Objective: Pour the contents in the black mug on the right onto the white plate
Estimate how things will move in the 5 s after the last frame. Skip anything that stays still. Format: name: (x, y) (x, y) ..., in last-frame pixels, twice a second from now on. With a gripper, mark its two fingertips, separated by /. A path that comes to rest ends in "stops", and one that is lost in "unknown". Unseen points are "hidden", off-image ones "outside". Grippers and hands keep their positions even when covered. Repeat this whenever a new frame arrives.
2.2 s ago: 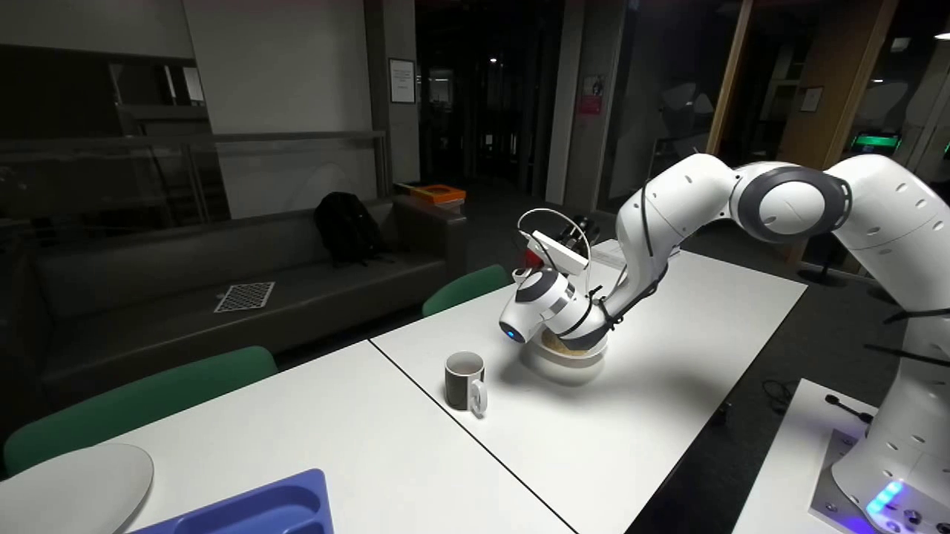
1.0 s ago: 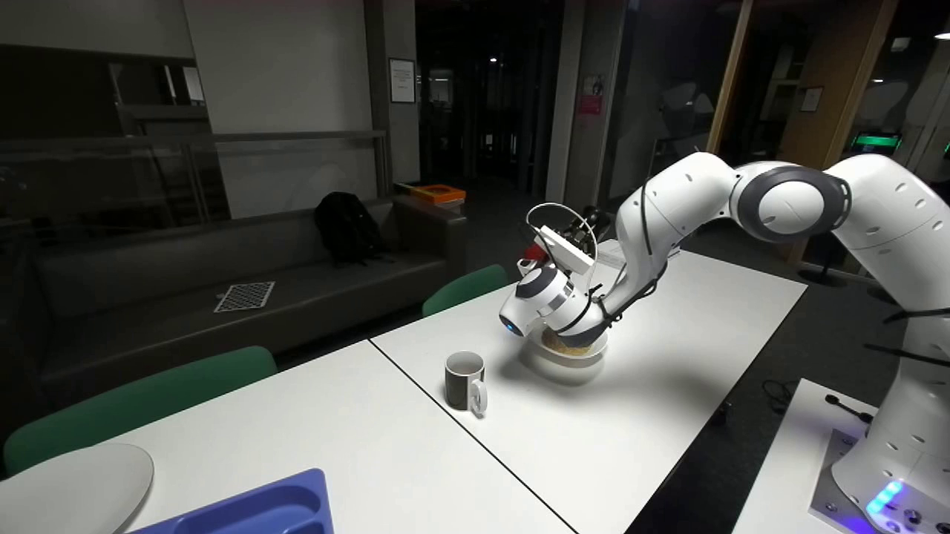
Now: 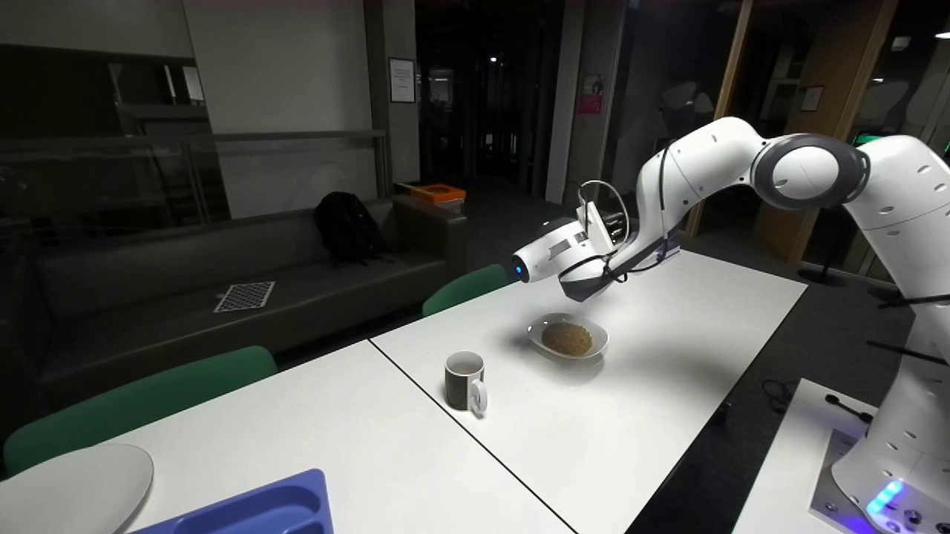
black patterned mug: hidden hidden hidden (616, 242) (620, 248) (620, 255) (616, 261) (611, 268) (606, 276) (607, 287) (607, 297)
gripper: (614, 223)/(617, 229) (626, 229)/(627, 235) (636, 235)/(636, 242) (638, 240)/(637, 247) (642, 245)/(640, 251) (642, 253)/(639, 258) (636, 255)/(634, 260) (626, 263)/(624, 268) (626, 275)/(625, 280) (629, 284)/(627, 288) (628, 293)/(627, 298)

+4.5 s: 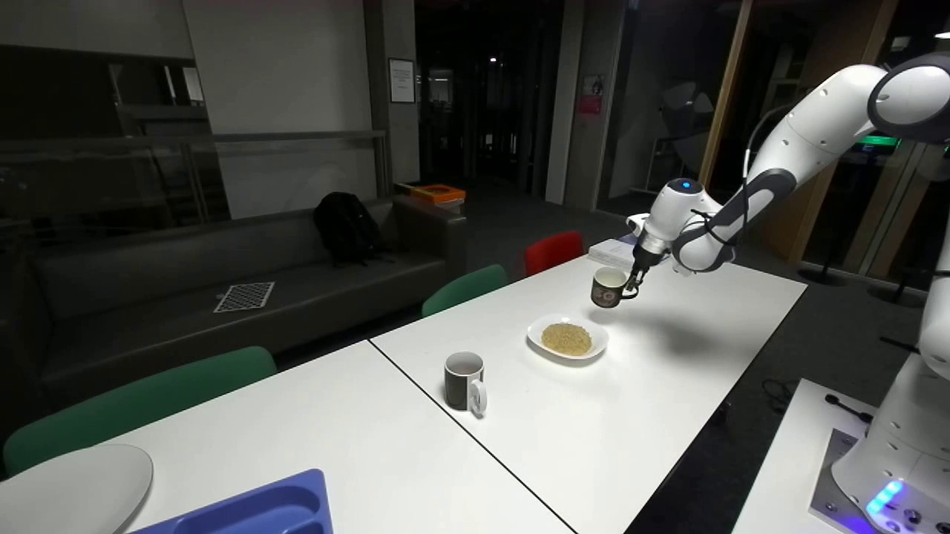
black patterned mug: (607, 288) (607, 297) (612, 301) (618, 304) (615, 308) (611, 312) stops
gripper: (629, 285)/(628, 289) (628, 293)/(628, 298) (634, 296)/(633, 300) (639, 299)/(638, 303) (636, 302)/(635, 306) (630, 308)/(629, 312) (630, 305)/(629, 312) (630, 294)/(629, 310) (634, 283)/(632, 301) (647, 264)/(644, 286) (669, 241)/(664, 264)

